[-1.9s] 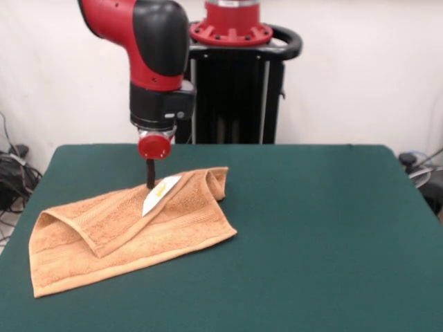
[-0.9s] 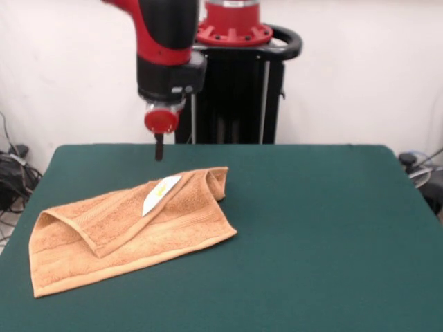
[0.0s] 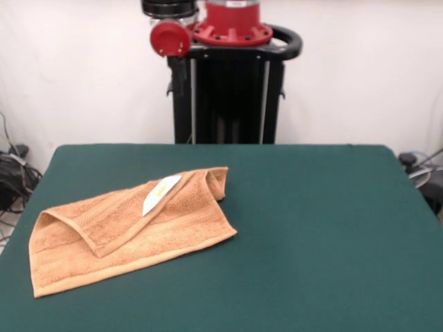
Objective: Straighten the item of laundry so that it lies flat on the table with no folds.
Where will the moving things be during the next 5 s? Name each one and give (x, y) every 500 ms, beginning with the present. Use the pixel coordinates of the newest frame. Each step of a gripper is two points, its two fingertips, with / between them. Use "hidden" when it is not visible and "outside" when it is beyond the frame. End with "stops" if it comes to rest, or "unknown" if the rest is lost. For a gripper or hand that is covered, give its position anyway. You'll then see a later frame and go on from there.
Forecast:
gripper: (170, 100)/(174, 90) (160, 138)/(165, 129) (207, 158)/(211, 148) (257, 131)/(259, 121) (307, 87)/(303, 72) (268, 129)/(266, 114) (239, 190)/(238, 174) (220, 235)/(219, 217) (201, 257)/(200, 238) (180, 256)/(180, 236) (189, 259)/(192, 240)

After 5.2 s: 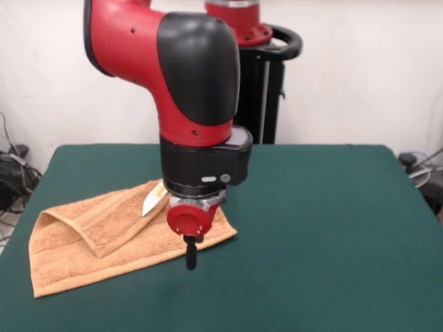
gripper: (190, 261)/(194, 243) (226, 267)/(229, 249) (258, 268)/(260, 250) (265, 264)/(267, 246) (262, 225)/(265, 209) (263, 209)/(264, 193) (254, 213)/(252, 197) (250, 213)/(249, 197) (217, 196)/(219, 181) (188, 177)/(193, 163) (181, 177)/(187, 164)

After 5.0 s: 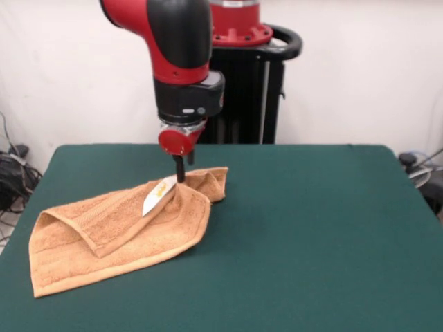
orange towel: (124, 229) (125, 229) (126, 229) (125, 229) (122, 230) (121, 231) (119, 232) (114, 233) (105, 236) (100, 237) (96, 238)
gripper: (181, 177)/(187, 164) (188, 183)/(193, 170) (198, 186)/(202, 173) (197, 187)/(201, 174) (186, 207)/(188, 194) (186, 207)/(187, 194) (184, 207)/(185, 194) (180, 207)/(180, 195) (168, 206)/(169, 198) (164, 203)/(164, 202) (159, 203)/(159, 202)

